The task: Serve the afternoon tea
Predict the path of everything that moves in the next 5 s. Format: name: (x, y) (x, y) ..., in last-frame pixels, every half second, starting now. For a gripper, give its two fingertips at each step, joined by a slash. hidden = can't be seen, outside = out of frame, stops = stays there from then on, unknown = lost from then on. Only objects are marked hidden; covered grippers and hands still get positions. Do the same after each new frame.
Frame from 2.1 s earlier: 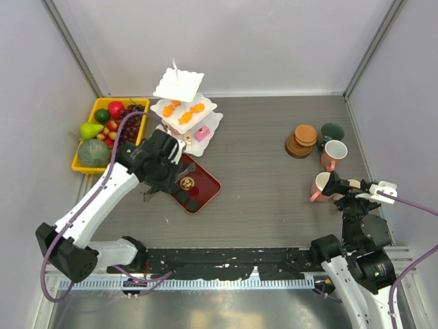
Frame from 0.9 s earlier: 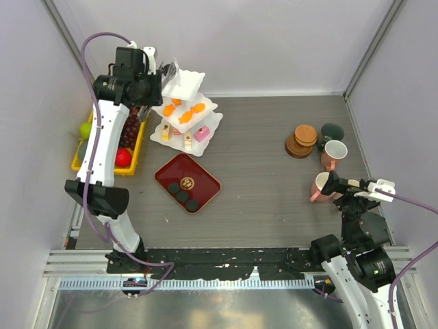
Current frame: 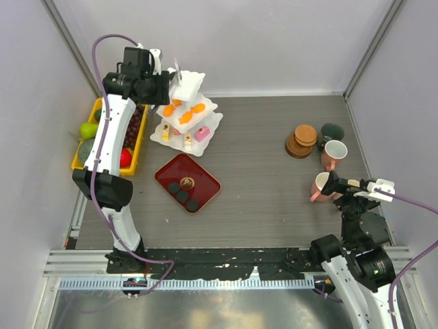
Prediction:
black sandwich cookie: (174, 188) (174, 188) (174, 188) (174, 188) (174, 188) (175, 188) (181, 182) (186, 177) (184, 178) (184, 166) (186, 133)
metal tongs: (162, 93) (145, 99) (151, 156) (156, 191) (160, 192) (163, 196) (169, 187) (174, 182) (171, 188) (170, 179) (172, 150)
robot's left gripper: (154, 101)/(168, 101) (137, 108)/(150, 108) (140, 168)/(152, 169) (149, 200)/(162, 201) (151, 201)/(165, 202) (155, 205)/(166, 207) (161, 196)/(170, 198) (166, 187)/(178, 189) (164, 194)/(176, 196) (165, 191)/(174, 192) (157, 148)/(167, 150)

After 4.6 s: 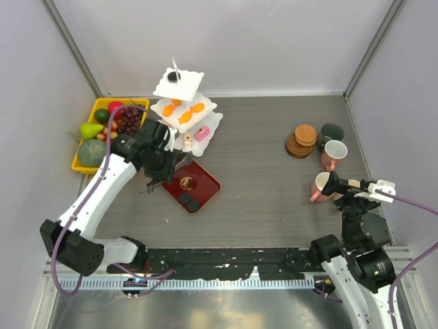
black sandwich cookie: (184, 158) (187, 124) (190, 90) (194, 72) (191, 80) stops
black sandwich cookie: (184, 198) (184, 198) (184, 198) (184, 198) (184, 198) (184, 198) (184, 198) (184, 198) (184, 198) (184, 198) (189, 186)
metal tongs: (169, 171) (173, 142) (177, 112) (181, 95) (180, 98) (183, 98) (178, 148) (173, 183) (169, 203) (168, 207) (174, 194)
robot's left gripper: (163, 179)/(172, 181) (158, 130)/(169, 132) (171, 107)/(181, 109) (173, 101)/(183, 104) (170, 102)/(184, 106) (175, 104)/(189, 108) (173, 150)/(183, 154) (162, 200)/(174, 203) (159, 210)/(172, 213) (162, 214)/(172, 217) (167, 200)/(177, 202)

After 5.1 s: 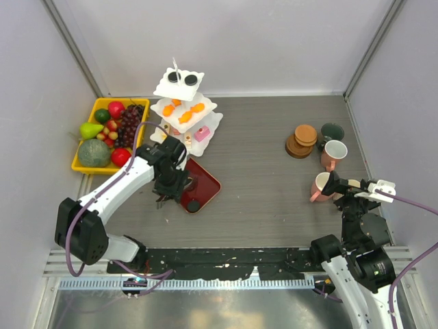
black sandwich cookie: (190, 184) (189, 184) (188, 179) (181, 145) (160, 89) (164, 88) (167, 88) stops
metal tongs: (174, 193) (173, 193) (172, 190) (164, 164) (146, 116) (152, 110) (155, 107) (158, 122) (163, 164) (168, 199) (173, 210)
robot's left gripper: (167, 198)/(179, 201) (166, 199)/(177, 202) (166, 201)/(176, 204) (157, 170)/(167, 172) (139, 122)/(150, 123) (147, 117)/(157, 118) (149, 116)/(162, 117) (144, 114)/(159, 114) (147, 165)/(160, 167) (161, 208)/(173, 212) (164, 216)/(176, 221)

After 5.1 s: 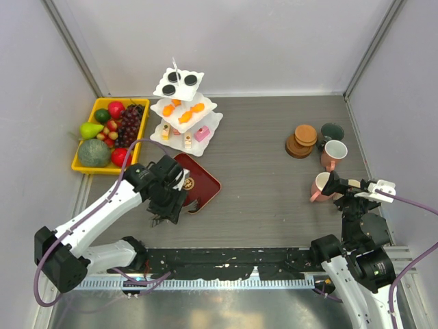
black sandwich cookie: (193, 206) (190, 205) (192, 193) (193, 186) (195, 168) (189, 122) (182, 86) (183, 90) stops
metal tongs: (173, 210) (173, 212) (176, 203) (177, 198) (176, 183) (171, 142) (167, 108) (171, 108) (164, 118) (164, 159) (175, 190)
robot's left gripper: (164, 217)/(177, 221) (167, 220)/(177, 224) (170, 206)/(179, 209) (168, 203)/(181, 208) (170, 202)/(178, 205) (162, 144)/(172, 147) (161, 116)/(171, 117) (162, 116)/(175, 118) (161, 116)/(173, 118) (155, 169)/(166, 170) (170, 201)/(182, 199)

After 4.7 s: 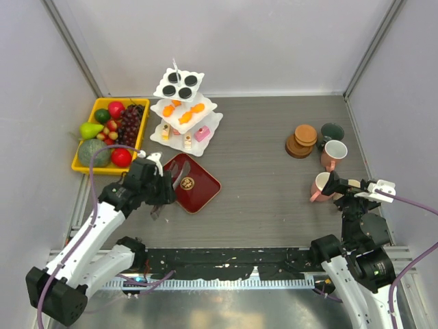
metal tongs: (169, 189) (180, 190) (185, 196) (190, 196) (197, 194) (201, 193) (201, 193) (198, 194) (193, 194) (188, 195) (187, 195)
dark red tray: (188, 183) (188, 183) (188, 183) (189, 182) (190, 182) (190, 182) (190, 182) (187, 183) (180, 186) (172, 189) (170, 190)
robot's left gripper: (164, 197)/(176, 197) (176, 200)/(188, 197) (180, 207)/(192, 202) (184, 207)/(199, 199) (191, 204)/(204, 195) (195, 195)/(209, 187) (176, 192)/(188, 182) (170, 188)/(180, 177) (167, 191)/(175, 180) (153, 199)/(160, 187) (132, 182)/(147, 170)
robot's right gripper: (332, 171)/(361, 179) (332, 171)/(361, 179) (332, 171)/(361, 179) (332, 171)/(361, 179) (332, 171)/(361, 179) (332, 171)/(361, 179) (332, 171)/(361, 179) (332, 171)/(361, 179) (332, 171)/(361, 179) (332, 171)/(361, 179) (319, 162)/(347, 167)

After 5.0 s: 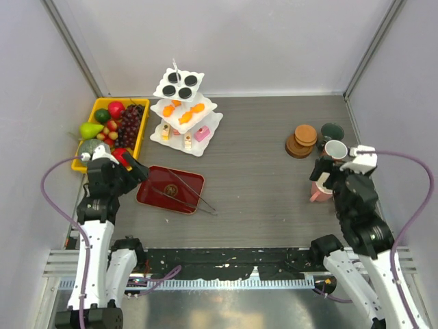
light wooden coaster: (306, 133) hidden (306, 133) hidden (315, 119) stops
light wooden coaster: (305, 137) hidden (305, 137) hidden hidden (302, 130) (302, 130) (302, 130) (302, 130) (292, 128) (271, 128)
dark brown wooden saucers: (298, 146) (298, 146) (298, 146) (297, 146) (289, 147) stops
robot's left gripper: (130, 180)/(146, 169) (125, 181)/(151, 176) (120, 182)/(146, 178) stops
robot's right gripper: (317, 160)/(345, 165) (287, 134)/(312, 136) (283, 128)/(303, 131) (274, 137)/(289, 140) (277, 133)/(293, 134) (285, 124)/(299, 127) (277, 124)/(286, 129) (279, 122)/(290, 126) (289, 122)/(299, 127) (283, 122)/(291, 127) (244, 128)/(253, 131)

